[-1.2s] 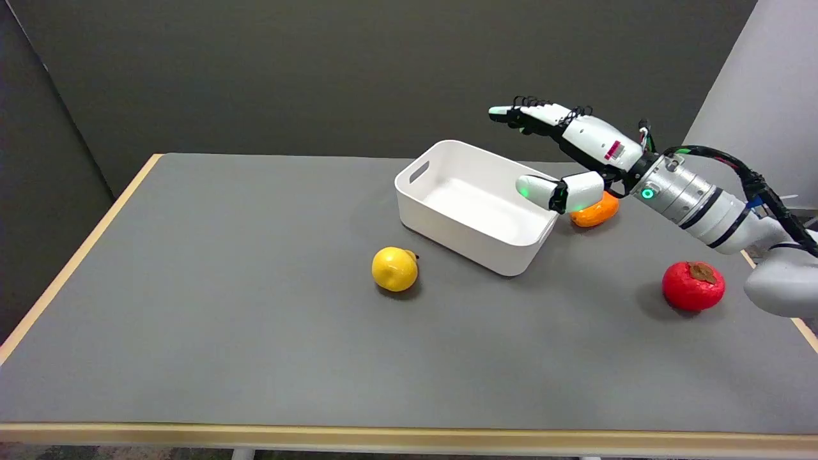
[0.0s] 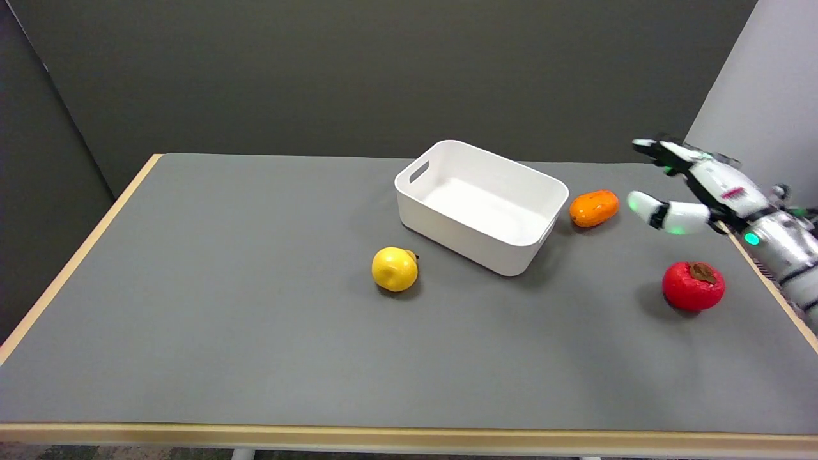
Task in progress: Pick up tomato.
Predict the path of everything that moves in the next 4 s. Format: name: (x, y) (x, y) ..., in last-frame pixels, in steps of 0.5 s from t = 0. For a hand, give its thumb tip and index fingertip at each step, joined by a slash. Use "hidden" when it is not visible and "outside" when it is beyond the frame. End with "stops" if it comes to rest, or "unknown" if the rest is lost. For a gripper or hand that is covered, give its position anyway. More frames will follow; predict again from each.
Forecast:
red tomato: (693, 286) (693, 286) (693, 286) (693, 286) (693, 286) (693, 286) (690, 279) (685, 262) (681, 252)
white robot hand: (630, 198)/(634, 144) (694, 249)/(706, 198) (688, 279)/(697, 225) (672, 267)/(681, 218) (668, 277)/(676, 230) (663, 287)/(671, 242) (657, 288)/(668, 244) (648, 277)/(668, 232) (643, 271)/(668, 225)

